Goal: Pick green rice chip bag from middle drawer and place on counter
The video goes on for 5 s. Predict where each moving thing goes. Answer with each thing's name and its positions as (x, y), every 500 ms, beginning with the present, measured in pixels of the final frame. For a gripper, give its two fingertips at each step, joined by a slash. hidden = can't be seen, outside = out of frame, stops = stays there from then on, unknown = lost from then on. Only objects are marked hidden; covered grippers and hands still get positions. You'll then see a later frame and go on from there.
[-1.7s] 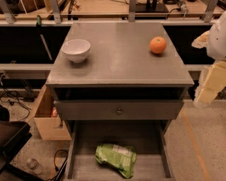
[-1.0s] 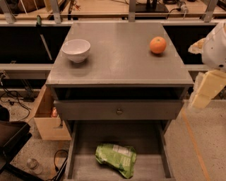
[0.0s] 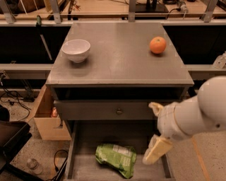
robot gripper with cream fingers: (149, 105)/(146, 162) (146, 111)/(142, 167) (140, 117)/(135, 170) (132, 124)/(125, 172) (126, 132)/(118, 173) (123, 134)/(115, 173) (121, 136)/(113, 173) (117, 137)/(110, 172) (115, 141)/(107, 172) (114, 144)/(105, 170) (112, 148)/(105, 168)

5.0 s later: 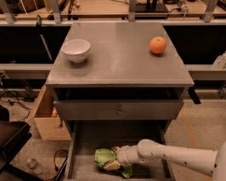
green rice chip bag: (114, 162) (114, 162) (120, 158) (129, 153) (139, 146) (150, 137) (155, 129) (158, 119) (161, 92) (165, 61) (161, 43)
robot gripper with cream fingers: (112, 148)/(105, 168) (112, 149)/(105, 167) (118, 146)/(112, 163) (129, 141)/(122, 158) (139, 133)/(132, 150) (150, 122)/(142, 141) (156, 113)/(147, 133) (160, 103)/(149, 123) (166, 77)/(152, 94) (168, 49)/(153, 62) (163, 32)/(149, 42)

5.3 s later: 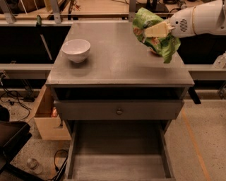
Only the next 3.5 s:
green rice chip bag: (156, 34) (149, 27) (139, 15) (131, 6) (128, 4) (125, 3) (126, 4) (123, 5)
robot gripper with cream fingers: (158, 24)/(145, 33) (150, 17)/(137, 25) (139, 7)/(127, 14) (130, 0)/(118, 5) (125, 0)/(115, 4) (121, 0)/(112, 3) (121, 0)/(112, 4) (118, 0)/(110, 6)

